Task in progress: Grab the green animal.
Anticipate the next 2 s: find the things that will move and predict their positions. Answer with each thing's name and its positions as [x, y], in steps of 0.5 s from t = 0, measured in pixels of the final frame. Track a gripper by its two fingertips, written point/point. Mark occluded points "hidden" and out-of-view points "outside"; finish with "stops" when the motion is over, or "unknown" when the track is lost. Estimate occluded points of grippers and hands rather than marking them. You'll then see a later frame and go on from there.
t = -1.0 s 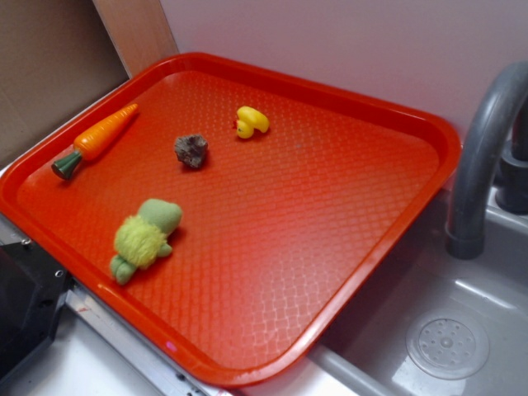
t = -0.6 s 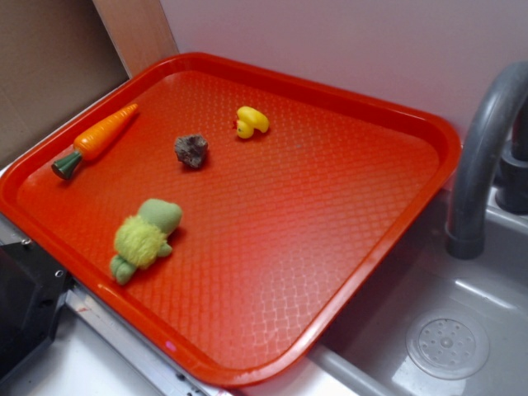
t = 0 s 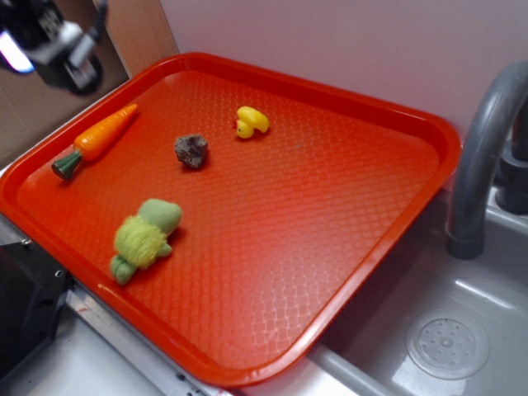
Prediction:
green plush turtle: [145, 239] [145, 240] [152, 246] [150, 245] [128, 145]
robot's right gripper: [50, 69]/[95, 91] [107, 175]/[150, 209] [153, 240]/[185, 278] [166, 251]/[192, 282] [136, 143]/[160, 180]

